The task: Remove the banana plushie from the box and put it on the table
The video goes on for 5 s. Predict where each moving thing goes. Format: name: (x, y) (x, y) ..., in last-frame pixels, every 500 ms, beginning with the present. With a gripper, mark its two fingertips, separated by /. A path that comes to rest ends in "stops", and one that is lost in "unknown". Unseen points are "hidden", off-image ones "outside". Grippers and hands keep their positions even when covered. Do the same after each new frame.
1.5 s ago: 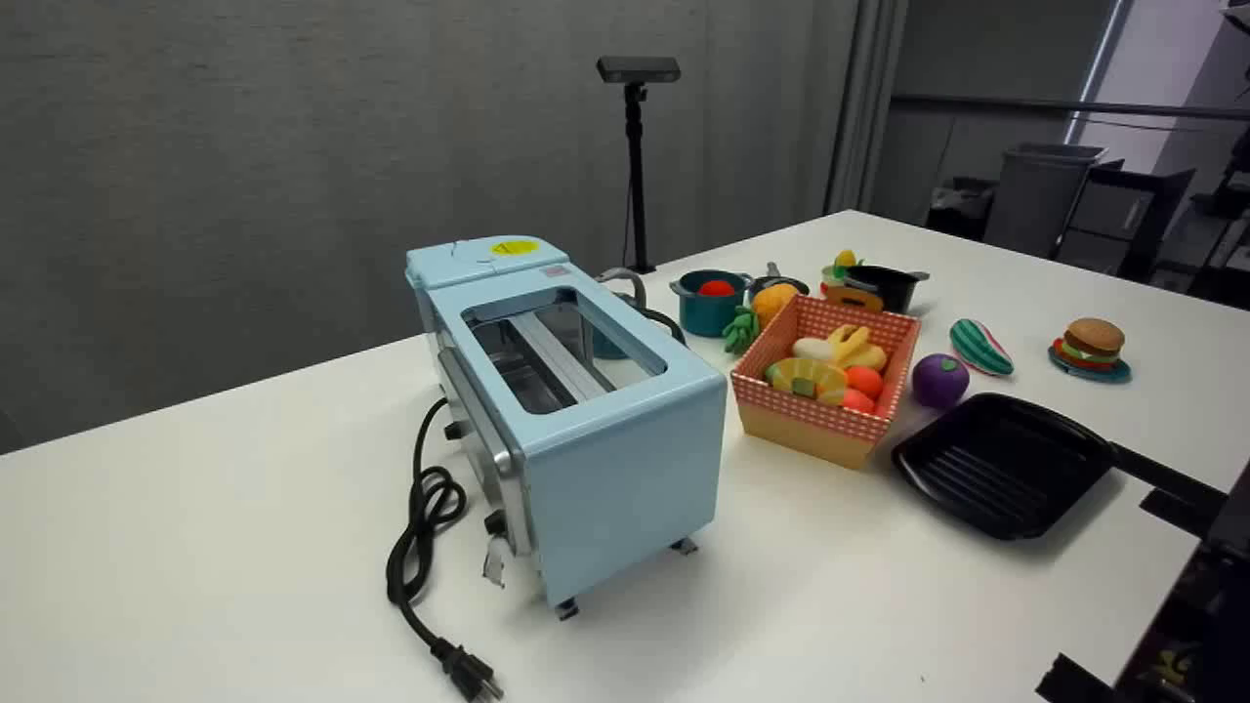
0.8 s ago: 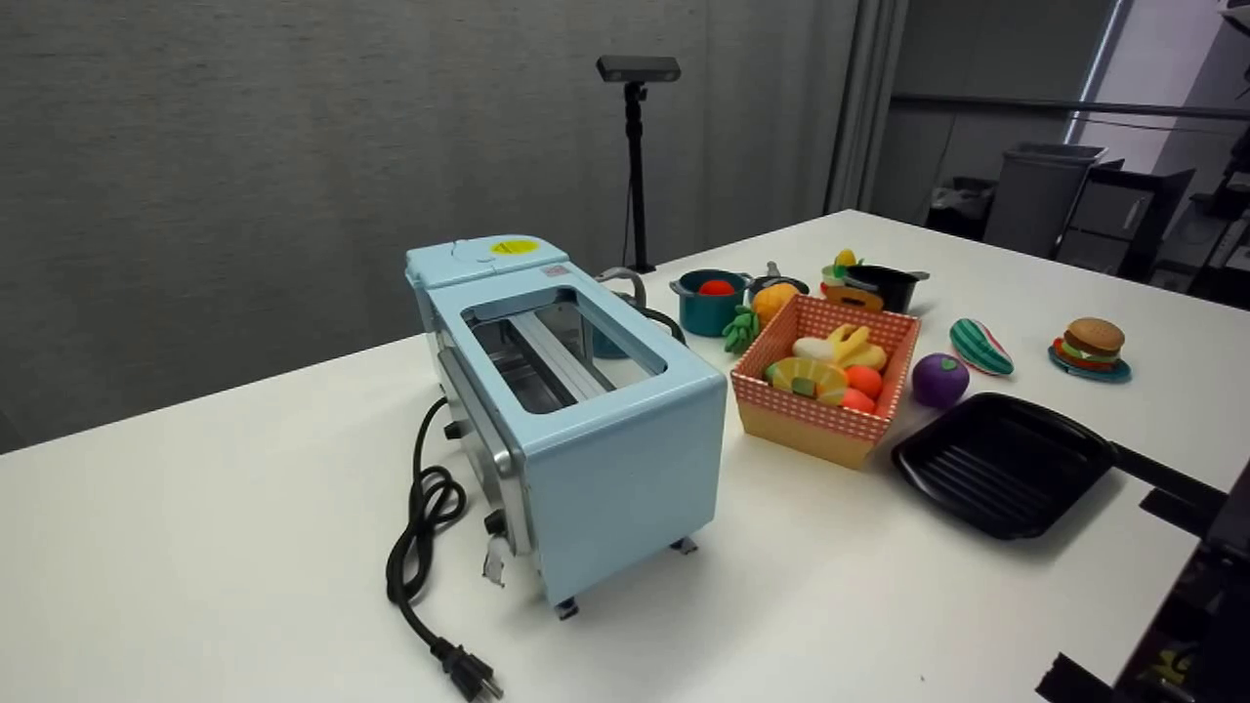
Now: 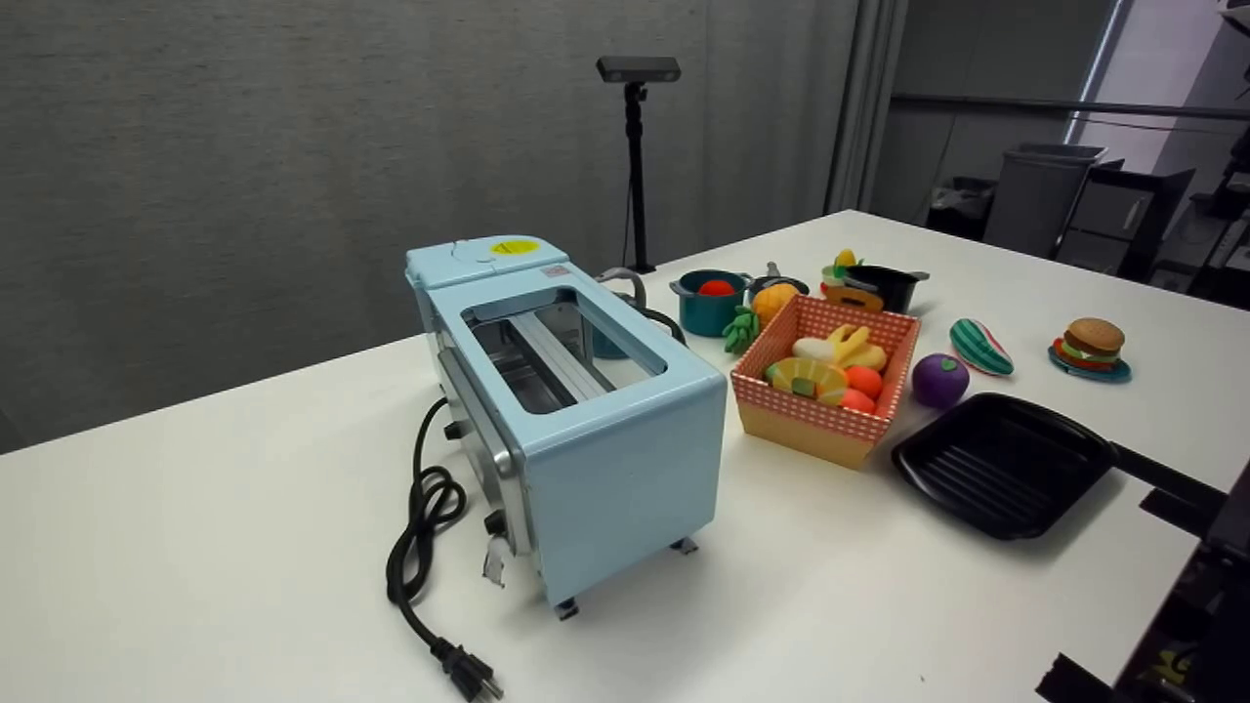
gripper: (1221, 216)/(1224, 219) (1221, 216)/(1224, 219) (1218, 219)/(1220, 223) (1163, 198)/(1162, 201) (1051, 138)/(1047, 139) (957, 122)/(944, 133) (933, 124)/(919, 137) (932, 153)/(918, 169) (956, 215)/(945, 237) (961, 248)/(954, 274) (938, 249)/(931, 277)

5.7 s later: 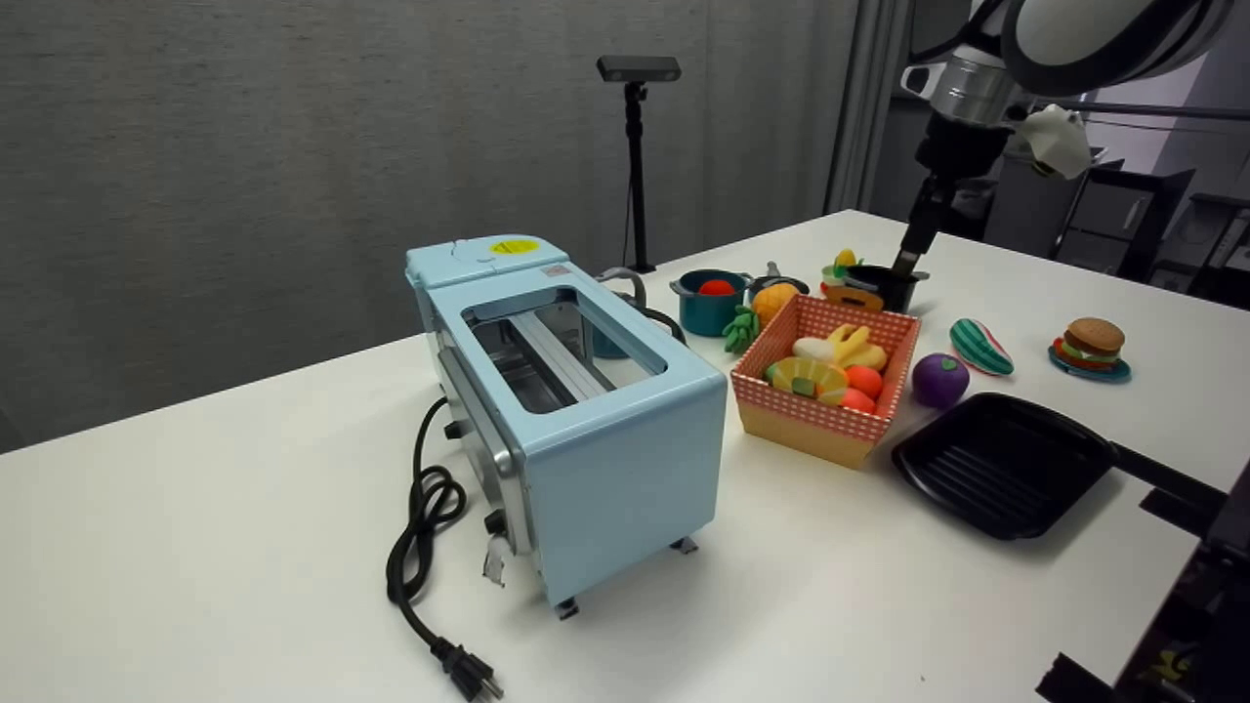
gripper: (909, 248)/(900, 274) (882, 270)/(874, 300) (856, 277)/(847, 304) (848, 273)/(837, 305) (846, 287)/(835, 318) (832, 297)/(819, 326) (822, 302)/(809, 329) (816, 327)/(804, 355) stops

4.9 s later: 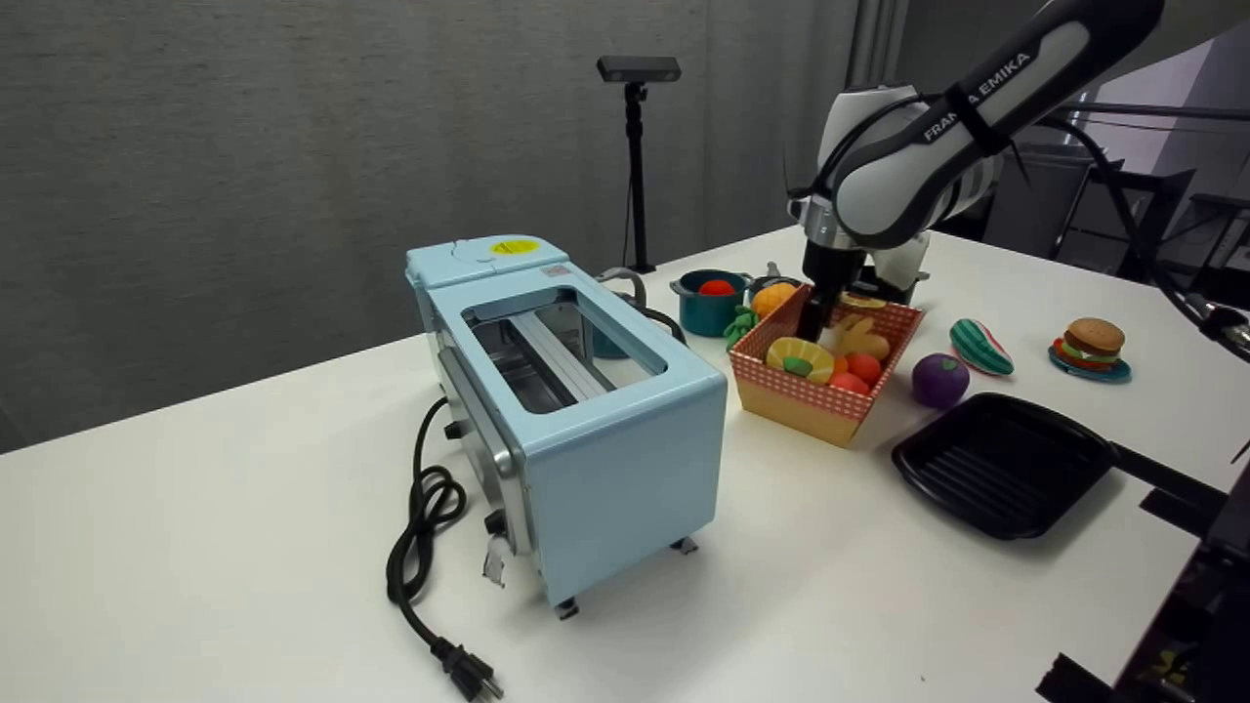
peeled banana plushie: (846, 342) (842, 338) (837, 331) (833, 324) (828, 316) (848, 300) (888, 295) (933, 293) (978, 298) (1022, 305) (1048, 315)
gripper: (821, 327)/(806, 357) (813, 339)/(805, 355) (807, 347)/(807, 347) (805, 340)/(805, 340) (797, 315)/(797, 316) (814, 291)/(814, 292) (854, 276)/(854, 276) (901, 279)/(901, 279) (944, 282)/(944, 282) (989, 287)/(989, 288) (1021, 289)/(1020, 289)

